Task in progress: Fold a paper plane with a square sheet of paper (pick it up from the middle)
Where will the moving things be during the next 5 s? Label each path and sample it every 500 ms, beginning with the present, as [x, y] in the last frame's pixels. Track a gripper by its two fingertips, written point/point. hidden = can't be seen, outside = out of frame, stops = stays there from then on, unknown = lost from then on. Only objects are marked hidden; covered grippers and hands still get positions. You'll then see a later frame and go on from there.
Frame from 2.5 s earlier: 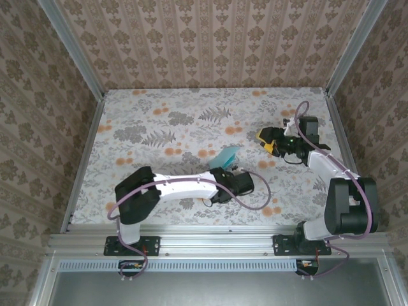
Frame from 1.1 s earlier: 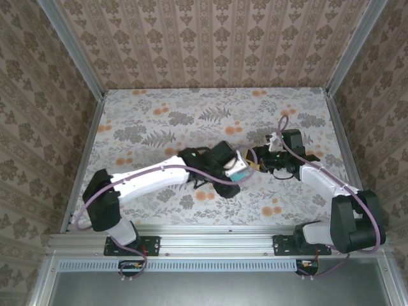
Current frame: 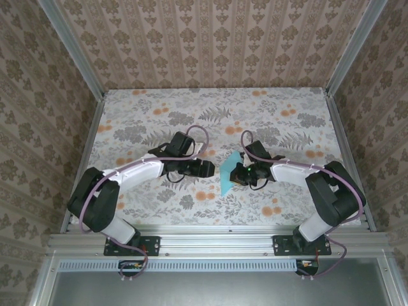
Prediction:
turquoise folded paper: [231, 171] [235, 173] [236, 172] [237, 172] [237, 173] [237, 174] [236, 175] [237, 175] [239, 175] stops
robot's left gripper: [201, 171]/[213, 172] [206, 173]/[217, 173] [219, 174]/[228, 173] [222, 176]/[227, 175] [226, 173]/[227, 173] [224, 176]/[224, 176] [223, 176]/[224, 176] [227, 176]/[227, 176] [234, 178]/[234, 178] [236, 180]/[236, 180] [237, 180]/[237, 180]
robot's right gripper: [230, 180]/[231, 180] [235, 184]/[235, 184] [236, 184]/[236, 184] [236, 184]/[236, 184] stops

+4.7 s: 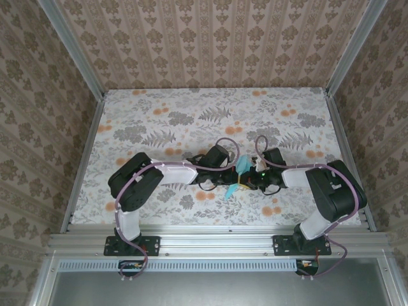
turquoise folded paper: [240, 175] [240, 175] [240, 175] [241, 175] [242, 175] [242, 175] [243, 176] [243, 176] [244, 177] [245, 180] [246, 182]
robot's left gripper: [237, 180]/[237, 180] [237, 181]/[237, 181] [237, 182]/[238, 182] [238, 182]/[240, 182] [238, 183]/[242, 183] [237, 183]/[241, 183] [227, 186]/[234, 189] [225, 193]/[230, 195] [225, 193]/[229, 195] stops
robot's right gripper: [238, 183]/[239, 183] [240, 181]/[240, 181] [242, 177]/[244, 179] [242, 174]/[245, 177] [243, 175]/[245, 177] stops

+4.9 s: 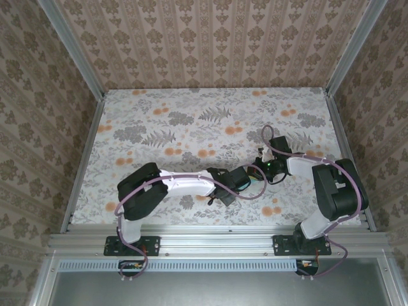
robot's left gripper: [225, 191]/[227, 193] [224, 190]/[227, 193] [224, 189]/[227, 193] [225, 189]/[227, 193] [225, 189]/[227, 193] [224, 189]/[228, 194] [229, 190]/[234, 196] [236, 182]/[238, 183] [234, 186]/[235, 186] [236, 189]/[237, 190] [238, 192]/[238, 192]
robot's right gripper: [246, 174]/[246, 174] [248, 177]/[248, 177] [248, 178]/[249, 179] [249, 178]/[249, 178] [251, 182]/[251, 182] stops

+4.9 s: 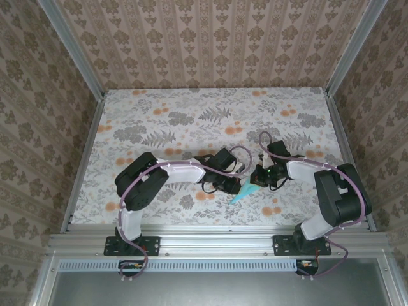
robot's left gripper: [238, 191]/[238, 192] [239, 193]/[239, 193] [239, 193]/[239, 193] [238, 193]/[240, 194] [238, 193]/[242, 196] [235, 198]/[240, 203] stops
robot's right gripper: [250, 183]/[251, 183] [249, 182]/[251, 184] [249, 186]/[253, 188] [249, 191]/[250, 191] [250, 192]/[250, 192] [249, 192]/[249, 192] [248, 192]/[249, 193] [249, 193]/[249, 193] [251, 195]/[251, 196] stops

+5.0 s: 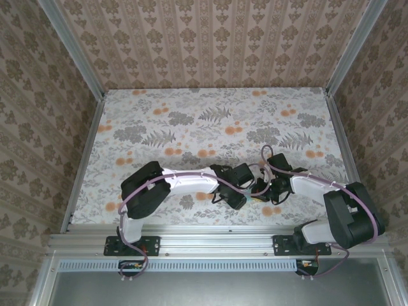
robot's left gripper: [233, 198]/[239, 203] [236, 187]/[240, 189] [240, 194]/[241, 195] [240, 198]/[241, 198] [241, 200]/[241, 200] [245, 201]/[245, 201] [245, 201]/[245, 201] [245, 201]/[246, 201] [245, 201]/[246, 201] [241, 197]/[242, 198] [242, 202]/[242, 202]

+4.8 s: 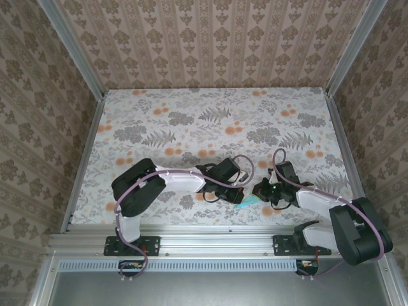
robot's left gripper: [241, 200]/[241, 200] [242, 202]/[242, 202] [240, 206]/[240, 206] [233, 208]/[233, 208] [229, 208]/[229, 208] [247, 199]/[247, 199] [245, 204]/[245, 204] [240, 205]/[240, 205] [239, 205]/[239, 206] [236, 207]/[236, 207] [230, 209]/[230, 209]
robot's right gripper: [252, 193]/[253, 193] [252, 193]/[252, 193] [252, 193]/[252, 193] [251, 193]/[251, 193] [251, 193]/[251, 193] [251, 193]/[251, 193] [251, 193]/[251, 193] [251, 193]/[251, 193] [252, 190]/[254, 192] [258, 187]/[259, 188] [258, 184]/[259, 185]

